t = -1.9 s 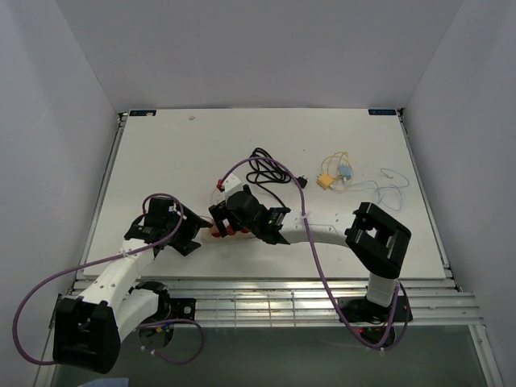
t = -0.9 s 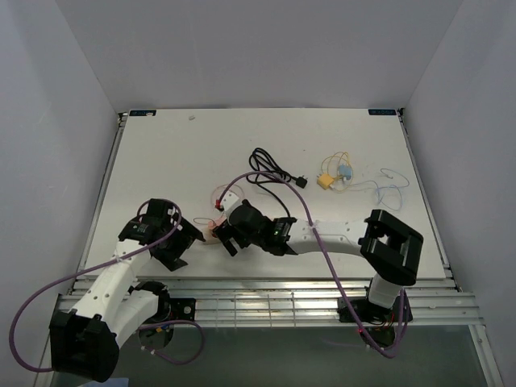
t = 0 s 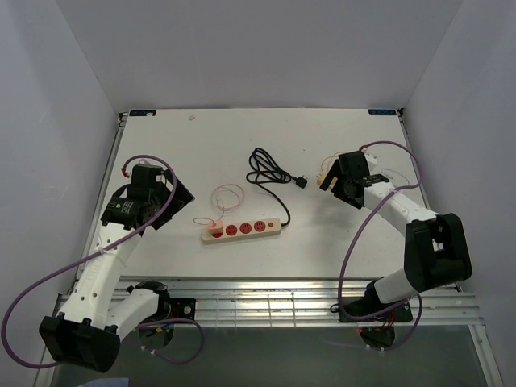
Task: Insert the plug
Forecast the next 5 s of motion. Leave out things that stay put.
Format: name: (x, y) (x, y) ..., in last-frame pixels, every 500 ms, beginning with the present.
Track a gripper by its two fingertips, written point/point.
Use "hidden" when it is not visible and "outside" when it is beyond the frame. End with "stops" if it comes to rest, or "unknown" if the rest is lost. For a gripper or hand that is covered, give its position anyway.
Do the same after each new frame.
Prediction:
yellow charger plug: (325, 181) (325, 181) (325, 181) (325, 184) (339, 193) (308, 190) (293, 193) (291, 197) (287, 200) (285, 198) (286, 193)
robot's left gripper: (170, 215)/(192, 198) (174, 218)/(195, 200) (175, 218)/(195, 200) (176, 217)/(197, 199) (211, 199)/(228, 188) (268, 201)/(279, 204) (287, 197)/(293, 209) (290, 200)/(292, 204) (286, 202)/(288, 206) (286, 202)/(287, 206) (286, 198)/(288, 202)
robot's right gripper: (326, 188)/(348, 200) (331, 183)/(345, 195) (337, 182)/(345, 191) (345, 188)/(345, 188) (348, 177)/(348, 177) (310, 164)/(310, 164) (297, 170)/(297, 170) (292, 168)/(292, 168) (288, 178)/(294, 169) (288, 195)/(292, 181) (284, 195)/(287, 186)

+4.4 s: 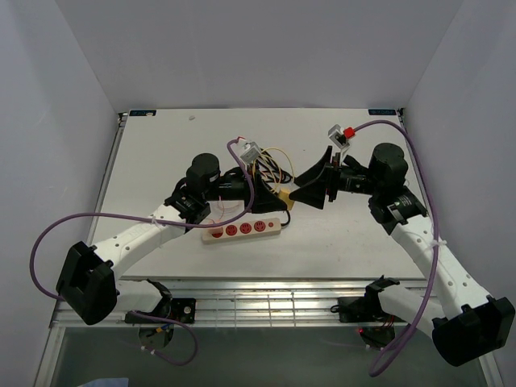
yellow charger plug: (285, 199) (286, 194) (286, 193) (290, 179) (312, 167) (321, 166) (276, 167) (246, 192) (234, 214) (233, 222) (232, 222)
robot's left gripper: (286, 202)/(287, 206) (286, 198)/(288, 201) (287, 197)/(289, 201) (280, 184)/(292, 191) (252, 191)/(274, 190) (212, 216)/(237, 204) (196, 252)/(217, 235) (197, 266)/(211, 249) (194, 257)/(202, 244) (200, 244)/(206, 233) (202, 244)/(208, 235)
robot's right gripper: (289, 194)/(293, 180) (284, 196)/(287, 185) (285, 192)/(286, 187) (287, 178)/(290, 174) (327, 148)/(331, 150) (326, 163)/(330, 165) (277, 158)/(282, 155) (243, 192)/(246, 185) (233, 214)/(233, 207) (231, 223)/(230, 216) (230, 224)/(229, 217)

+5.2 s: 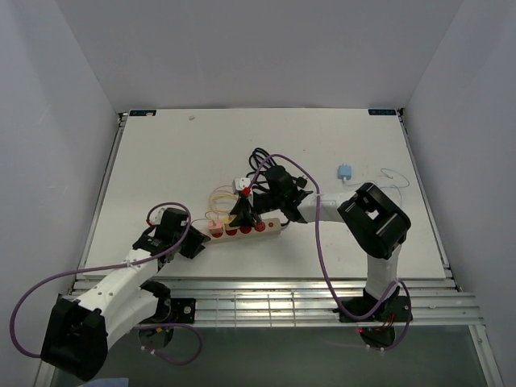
robot's left gripper: (203, 246)/(208, 237) (205, 244)/(209, 237) (205, 243)/(209, 237) (205, 243)/(209, 237) (204, 243)/(208, 237) (205, 242)/(208, 237) (205, 242)/(208, 237) (203, 245)/(208, 239) (193, 239)/(209, 219) (178, 234)/(197, 213) (182, 245)/(199, 227)
robot's right gripper: (229, 224)/(228, 216) (228, 224)/(227, 216) (229, 226)/(227, 218) (230, 226)/(229, 218) (229, 227)/(228, 219) (231, 228)/(231, 220) (230, 226)/(230, 218) (230, 226)/(232, 216) (234, 229)/(238, 206) (218, 216)/(238, 197) (223, 216)/(246, 209)

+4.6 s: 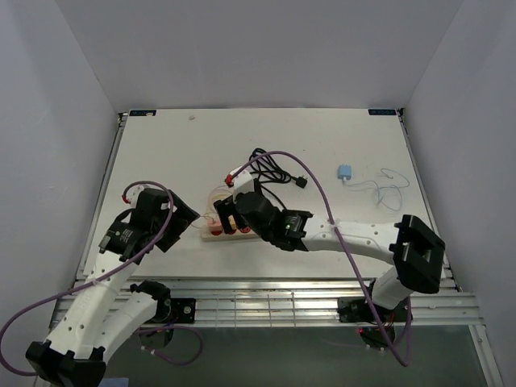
robot's left gripper: (178, 235)/(197, 215) (183, 245)/(200, 228) (192, 240)/(202, 230) (196, 237)/(204, 229) (199, 240)/(205, 233) stops
robot's right gripper: (220, 213)/(244, 199) (223, 216)/(243, 210) (221, 215)/(231, 212) (222, 215)/(228, 214) (225, 213)/(229, 213) (227, 217)/(230, 217) (226, 218)/(228, 218) (228, 220)/(230, 219) (226, 221)/(229, 221) stops

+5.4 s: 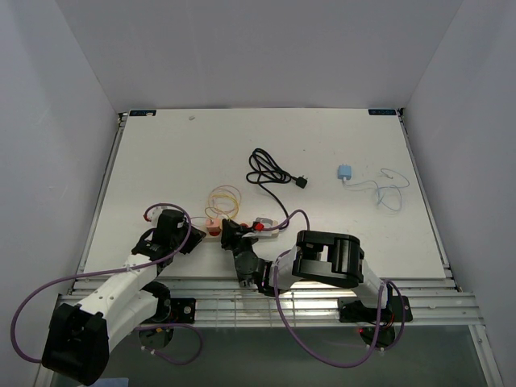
robot's left gripper: (200, 238)/(204, 234) (199, 238)/(203, 233) (195, 240)/(201, 234) (195, 238)/(200, 232) (195, 237)/(199, 231) (194, 236)/(199, 230) (189, 244)/(199, 233) (184, 253)/(198, 238) (186, 250)/(202, 233) (175, 222)/(195, 204) (169, 201)/(189, 182)
robot's right gripper: (225, 225)/(228, 225) (225, 224)/(227, 224) (221, 223)/(223, 223) (217, 219)/(220, 219) (218, 220)/(220, 220) (217, 218)/(219, 218) (210, 218)/(220, 217) (201, 231)/(225, 221) (208, 233)/(232, 220) (296, 206)/(321, 208) (346, 197)/(371, 205)

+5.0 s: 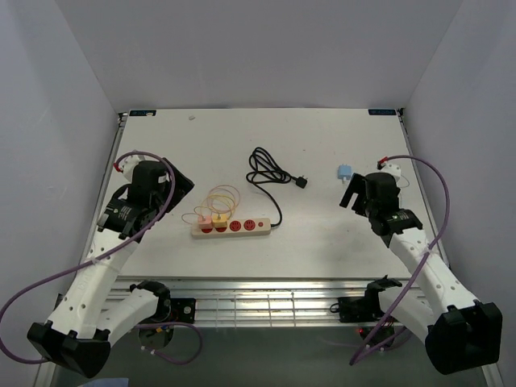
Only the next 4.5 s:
blue charger plug: (344, 172) (344, 172) (344, 172) (344, 172) (344, 172) (343, 172) (336, 174) (326, 178) (303, 208) (306, 215)
robot's left gripper: (169, 201)/(189, 182) (162, 200)/(182, 180) (161, 193)/(182, 173) (166, 197)/(187, 178) (172, 201)/(193, 184) (177, 203)/(198, 186) (186, 200)/(207, 185) (257, 201)/(272, 203) (294, 208)/(300, 224) (299, 213)/(302, 230)
robot's right gripper: (346, 197)/(371, 205) (354, 187)/(380, 194) (365, 173)/(391, 181) (356, 180)/(380, 189) (344, 182)/(364, 194) (350, 178)/(360, 186) (359, 165)/(359, 165) (337, 154)/(337, 154) (302, 183)/(302, 183) (292, 192)/(292, 192)

